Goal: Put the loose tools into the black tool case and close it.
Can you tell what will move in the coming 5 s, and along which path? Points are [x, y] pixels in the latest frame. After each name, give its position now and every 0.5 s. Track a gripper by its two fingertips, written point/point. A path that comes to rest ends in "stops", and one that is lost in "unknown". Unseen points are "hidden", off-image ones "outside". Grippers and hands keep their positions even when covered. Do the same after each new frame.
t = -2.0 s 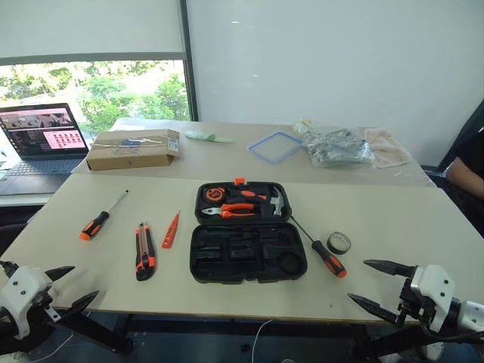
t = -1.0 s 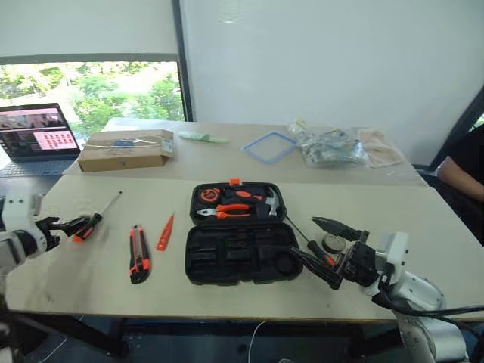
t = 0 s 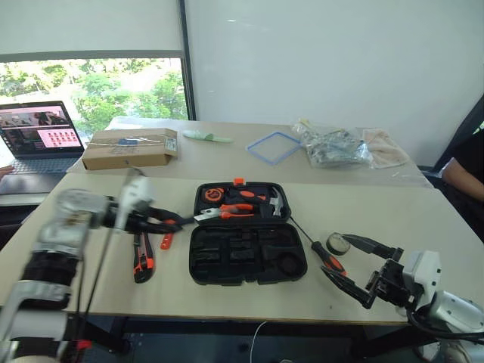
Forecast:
black and orange screwdriver: [186, 221] [227, 231] [235, 231] [235, 229] [235, 231] [237, 232] [234, 231] stops
black and orange screwdriver: [323, 251] [323, 251] [323, 251] [323, 251] [323, 251] [323, 251] [323, 251] [324, 251] [328, 248] [306, 233] [265, 226]
left gripper: [181, 218]/[182, 228] [214, 226]/[213, 237] [222, 226]/[221, 239] [225, 224]/[227, 240] [230, 226]/[230, 230] [231, 227]/[230, 231] [198, 233]/[200, 247] [159, 240]/[165, 272] [162, 245]/[167, 279] [161, 247]/[167, 281] [164, 244]/[172, 277]
right gripper: [341, 236]/[320, 266] [342, 238]/[320, 269] [340, 239]/[317, 268] [337, 238]/[314, 268] [335, 235]/[313, 265] [345, 244]/[322, 271] [372, 265]/[347, 287] [358, 265]/[337, 281] [333, 249]/[319, 259] [308, 234]/[305, 242] [270, 225]/[271, 235]

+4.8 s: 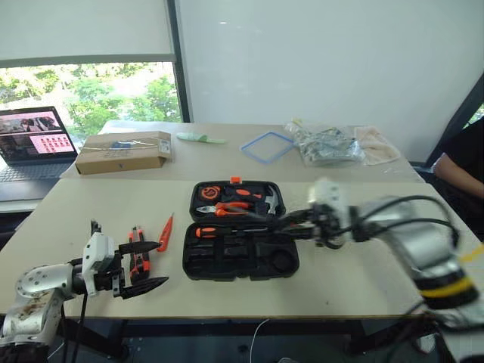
black and orange screwdriver: [268, 219] [262, 236] [260, 238] [259, 239] [257, 239] [257, 241] [258, 241] stops
orange voltage tester pen: [166, 234] [166, 234] [166, 234] [166, 234] [166, 234] [166, 234] [166, 234] [170, 233] [171, 232] [169, 230] [186, 218]
left gripper: [162, 244]/[169, 278] [168, 243]/[175, 276] [168, 241]/[177, 273] [168, 239]/[178, 270] [166, 238]/[177, 269] [158, 241]/[171, 271] [110, 255]/[130, 278] [83, 248]/[111, 260] [107, 235]/[131, 243] [146, 231]/[159, 237] [181, 215]/[185, 223]
right gripper: [271, 222]/[272, 231] [268, 230]/[270, 241] [268, 219]/[269, 239] [263, 217]/[263, 236] [253, 232]/[252, 238] [253, 231]/[251, 237] [268, 230]/[266, 243] [298, 220]/[290, 246] [311, 212]/[298, 243] [311, 208]/[296, 241] [319, 210]/[303, 244]

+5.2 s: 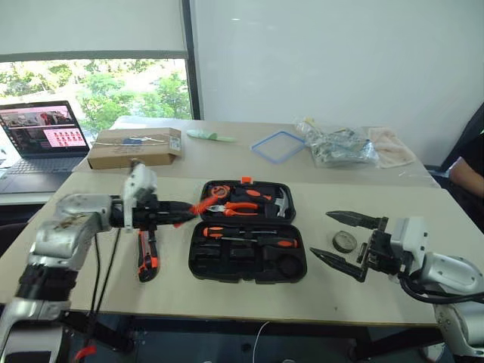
orange voltage tester pen: [198, 209] [222, 244] [224, 244] [225, 243] [225, 243] [222, 244] [219, 244] [222, 244] stops
black and orange utility knife: [146, 253] [146, 253] [146, 253] [146, 253] [146, 253] [146, 253] [146, 253] [145, 254] [142, 255] [158, 251] [223, 248]
left gripper: [194, 206]/[195, 216] [214, 238]/[213, 248] [216, 237]/[215, 248] [221, 234]/[220, 248] [229, 230]/[228, 246] [206, 228]/[209, 237] [185, 217]/[193, 231] [81, 266]/[109, 276] [143, 259]/[160, 256] [152, 251]/[165, 255] [214, 240]/[214, 262]
right gripper: [325, 213]/[309, 248] [326, 220]/[309, 255] [324, 220]/[307, 255] [321, 222]/[305, 257] [319, 226]/[304, 262] [320, 228]/[304, 262] [322, 230]/[306, 262] [313, 232]/[299, 267] [307, 231]/[296, 269] [310, 233]/[297, 270] [318, 236]/[306, 272]

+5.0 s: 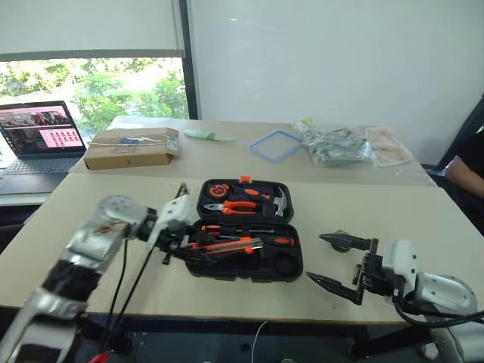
black and orange utility knife: [223, 248] [229, 261] [236, 262] stops
roll of black tape: [341, 240] [341, 240] [344, 241] [344, 241] [344, 241] [344, 241] [344, 241] [344, 241] [315, 248] [286, 254] [292, 261]
left gripper: [214, 240]/[214, 262] [222, 248]/[222, 269] [230, 246]/[229, 269] [232, 235]/[232, 249] [233, 249]/[233, 252] [230, 247]/[230, 254] [206, 230]/[208, 253] [197, 235]/[199, 267] [201, 237]/[202, 271] [204, 240]/[206, 275] [200, 243]/[201, 278]
right gripper: [318, 236]/[306, 272] [322, 237]/[307, 274] [324, 236]/[308, 272] [321, 236]/[306, 272] [322, 237]/[307, 273] [337, 247]/[319, 280] [380, 268]/[359, 297] [352, 237]/[340, 264] [318, 247]/[309, 266] [284, 256]/[278, 268] [290, 262]/[287, 275]

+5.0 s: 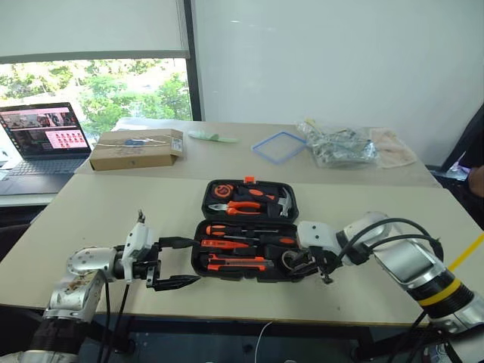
black and orange screwdriver: [237, 231] [237, 231] [234, 231] [233, 240] [231, 250] [233, 250] [232, 250] [234, 249] hidden hidden hidden
black and orange screwdriver: [265, 239] [265, 239] [262, 240] [262, 248] [262, 259] [264, 260] [263, 259] [264, 257] hidden hidden hidden
orange voltage tester pen: [225, 244] [225, 244] [222, 246] [221, 255] [219, 267] [221, 267] [220, 267] [222, 265] hidden hidden hidden
black and orange utility knife: [234, 264] [234, 264] [234, 264] [232, 275] [231, 289] [232, 289] [232, 289] [233, 287] hidden hidden hidden
roll of black tape: [292, 261] [288, 263] [288, 263] [289, 274] [290, 287] [293, 288] [291, 287] [292, 284] hidden hidden hidden
black tool case: [249, 232] [249, 232] [245, 233] [245, 241] [244, 252] [246, 252] [245, 251] [246, 253] [248, 260] [252, 267] [253, 266]
left gripper: [200, 243]/[201, 278] [175, 222]/[185, 249] [194, 219]/[192, 222] [185, 229]/[188, 234] [165, 237]/[175, 245] [190, 224]/[190, 227] [199, 222]/[198, 226] [192, 224]/[193, 232] [183, 235]/[188, 251] [171, 239]/[181, 262] [199, 222]/[199, 225]
right gripper: [290, 262]/[287, 275] [309, 232]/[309, 258] [293, 222]/[293, 225] [299, 226]/[296, 234] [312, 231]/[306, 243] [293, 222]/[292, 226] [287, 222]/[287, 226] [294, 222]/[293, 230] [306, 230]/[303, 250] [321, 247]/[316, 276] [300, 306]/[300, 309]

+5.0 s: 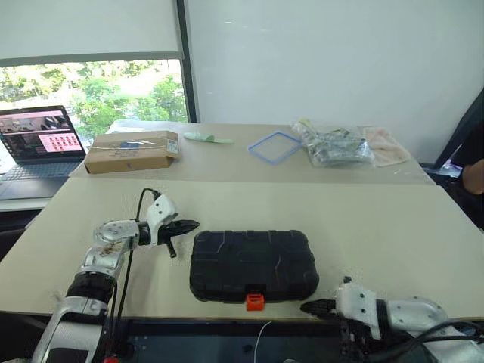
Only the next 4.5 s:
black tool case: [253, 266] [250, 248] [249, 248] [246, 248] stops
left gripper: [199, 222]/[199, 225] [202, 238]/[200, 244] [226, 227]/[225, 231] [242, 224]/[241, 227] [244, 225]/[243, 228] stops
right gripper: [300, 306]/[300, 309] [292, 251]/[291, 254] [290, 267]/[290, 270] [283, 275]/[283, 278] [270, 273]/[269, 275] [269, 270]/[269, 273] [271, 268]/[271, 271] [278, 264]/[277, 266] [267, 261]/[267, 263] [279, 274]/[279, 276]

